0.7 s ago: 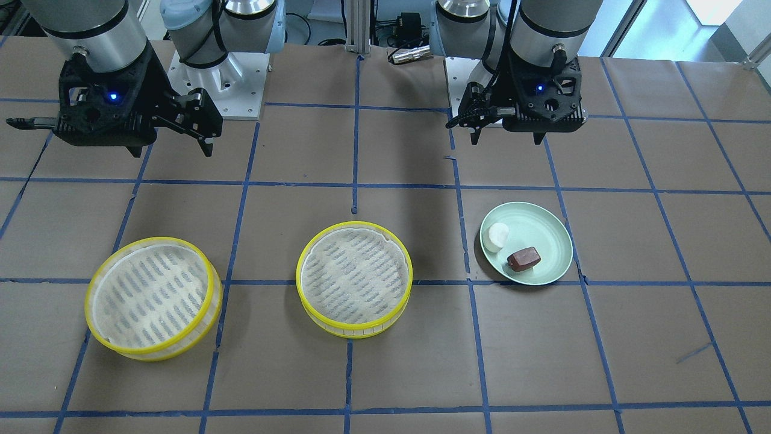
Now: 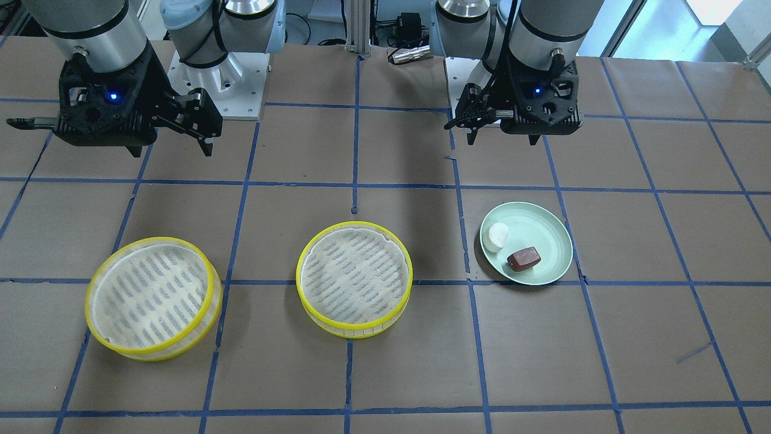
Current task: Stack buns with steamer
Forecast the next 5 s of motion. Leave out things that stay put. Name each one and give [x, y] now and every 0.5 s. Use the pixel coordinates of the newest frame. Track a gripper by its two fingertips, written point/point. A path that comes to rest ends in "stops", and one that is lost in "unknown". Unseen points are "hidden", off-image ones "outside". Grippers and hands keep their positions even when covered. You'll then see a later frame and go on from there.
yellow-rimmed steamer tray: [153, 298] [153, 298] [153, 298] [153, 298] [153, 298] [153, 298] [151, 296] [161, 293] [188, 291] [216, 288] [270, 282]
white bun: [496, 236] [496, 236] [496, 236] hidden hidden hidden hidden [395, 251] [380, 270] [364, 290] hidden
robot's left gripper: [528, 142]/[472, 142] [538, 169]/[488, 164] [526, 235]/[484, 226] [513, 245]/[478, 236] [503, 241]/[485, 236] [509, 242]/[507, 241] [468, 246]/[465, 246] [379, 256]/[378, 257] [379, 263]/[357, 272] [438, 278]/[395, 285] [528, 276]/[483, 271]
robot's right gripper: [207, 152]/[143, 153] [171, 162]/[108, 164] [126, 212]/[70, 214] [126, 256]/[74, 259] [113, 281]/[64, 282] [116, 287]/[74, 288] [100, 291]/[91, 291] [89, 292]/[85, 292] [78, 290]/[73, 290] [153, 273]/[149, 272] [264, 259]/[259, 258]

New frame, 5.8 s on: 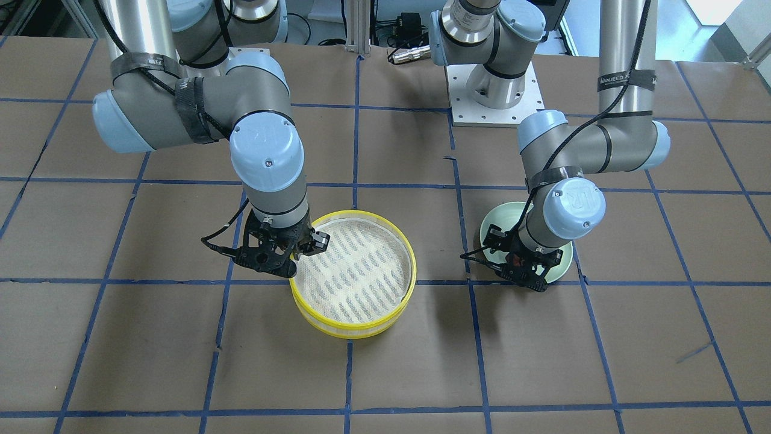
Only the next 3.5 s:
brown bun: hidden hidden [464, 256] [441, 264] [398, 280] [370, 291] stops
robot's left gripper: [525, 261]/[494, 249] [519, 259]/[511, 256] [505, 259]/[501, 259] [421, 259]/[419, 261] [377, 242]/[365, 265] [428, 248]/[397, 274] [516, 251]/[467, 258] [518, 169]/[462, 170]
robot's right gripper: [297, 253]/[293, 252] [297, 250]/[293, 249] [298, 247]/[294, 246] [301, 249]/[285, 245] [252, 240]/[199, 234] [199, 169]/[136, 166] [214, 145]/[151, 142] [214, 147]/[152, 142]

